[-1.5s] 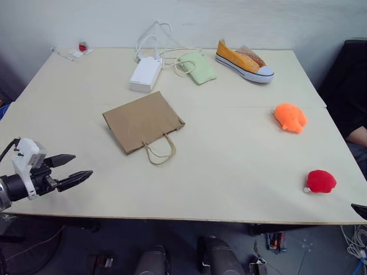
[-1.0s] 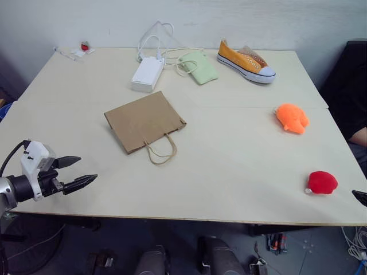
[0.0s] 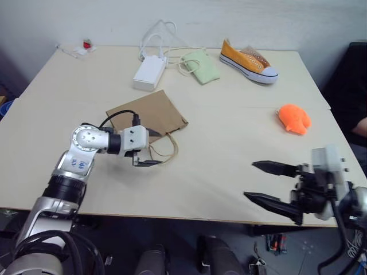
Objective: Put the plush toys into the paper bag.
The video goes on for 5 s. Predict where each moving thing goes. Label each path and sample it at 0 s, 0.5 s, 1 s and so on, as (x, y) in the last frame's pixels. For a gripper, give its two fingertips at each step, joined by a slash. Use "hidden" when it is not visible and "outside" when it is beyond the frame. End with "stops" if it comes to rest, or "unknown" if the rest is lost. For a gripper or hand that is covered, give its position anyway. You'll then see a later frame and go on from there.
brown paper bag: (146, 123) (146, 123) (146, 123) (170, 144) (179, 148) (181, 145) (181, 146) (181, 147) (183, 147) (181, 147) (180, 146)
orange plush toy: (292, 118) (292, 118) (292, 118) (292, 118) (292, 118) (292, 118) (292, 118) (292, 118) (287, 115) (282, 112) (261, 118)
left gripper: (162, 135)/(163, 162) (166, 140)/(167, 154) (170, 144)/(171, 147) (202, 137)/(202, 139) (213, 137)/(213, 139) (194, 97)/(194, 99) (199, 106)/(200, 108) (207, 118)/(208, 120) (207, 115)/(208, 117) (204, 113)/(204, 115) (198, 111)/(198, 113)
right gripper: (243, 193)/(252, 164) (235, 187)/(245, 159) (226, 180)/(237, 154) (213, 162)/(214, 160) (187, 158)/(188, 155) (190, 164)/(191, 162) (242, 149)/(253, 145) (307, 130)/(331, 124) (280, 120)/(292, 107) (274, 117)/(281, 108) (262, 123)/(267, 117)

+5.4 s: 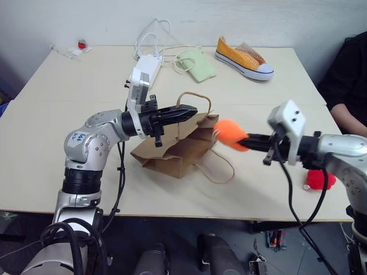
brown paper bag: (178, 144) (173, 142) (174, 142) (174, 142) (174, 141) (173, 141) (173, 141) (168, 145) (166, 146) (162, 146) (160, 147)
orange plush toy: (231, 135) (185, 142) (183, 142) (181, 143) (181, 144) (180, 144) (180, 144) (180, 142) (179, 141) (175, 141) (173, 140)
red plush toy: (321, 182) (321, 182) (321, 182) (321, 182) (301, 174) (250, 154) (199, 133) (184, 128) (180, 131) (176, 131) (173, 131)
left gripper: (197, 109)/(197, 111) (204, 112)/(204, 114) (198, 108)/(199, 111) (193, 105)/(194, 107) (191, 102)/(191, 104) (191, 101)/(192, 103) (192, 100)/(192, 103) (195, 105)/(195, 108) (190, 106)/(191, 108) stops
right gripper: (237, 142)/(241, 136) (191, 146)/(193, 139) (239, 158)/(250, 152) (288, 171)/(307, 165) (295, 172)/(313, 167) (247, 158)/(258, 153) (199, 143)/(202, 139) (179, 136)/(187, 125) (207, 143)/(221, 134) (212, 147)/(219, 143) (211, 151)/(213, 149)

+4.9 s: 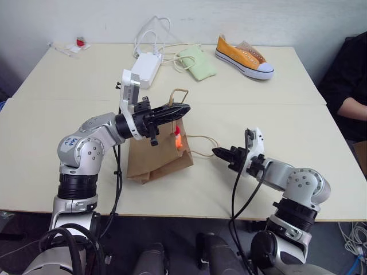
brown paper bag: (160, 147) (160, 147) (160, 147) (176, 139) (192, 132) (205, 125) (209, 125) (212, 124) (214, 123) (223, 140) (227, 150)
orange plush toy: (173, 140) (173, 140) (173, 140) (187, 136) (200, 132) (212, 128) (214, 130) (216, 128) (217, 125) (225, 142) (228, 154)
red plush toy: (173, 131) (173, 131) (173, 131) (185, 125) (198, 119) (208, 114) (210, 115) (212, 114) (215, 111) (230, 130) (238, 144)
left gripper: (190, 105)/(190, 108) (190, 105)/(190, 108) (190, 105)/(190, 108) (191, 102)/(194, 106) (192, 98)/(197, 105) (183, 97)/(193, 111) (183, 125)/(195, 144) (187, 134)/(198, 150) (194, 131)/(202, 137) (197, 140)/(203, 146) (194, 144)/(198, 153)
right gripper: (212, 150)/(213, 149) (211, 152)/(212, 151) (202, 143)/(203, 142) (207, 134)/(211, 129) (212, 125)/(219, 117) (219, 123)/(236, 108) (216, 146)/(226, 133) (210, 153)/(215, 146) (203, 150)/(204, 148) (252, 173)/(261, 155) (285, 186)/(299, 158)

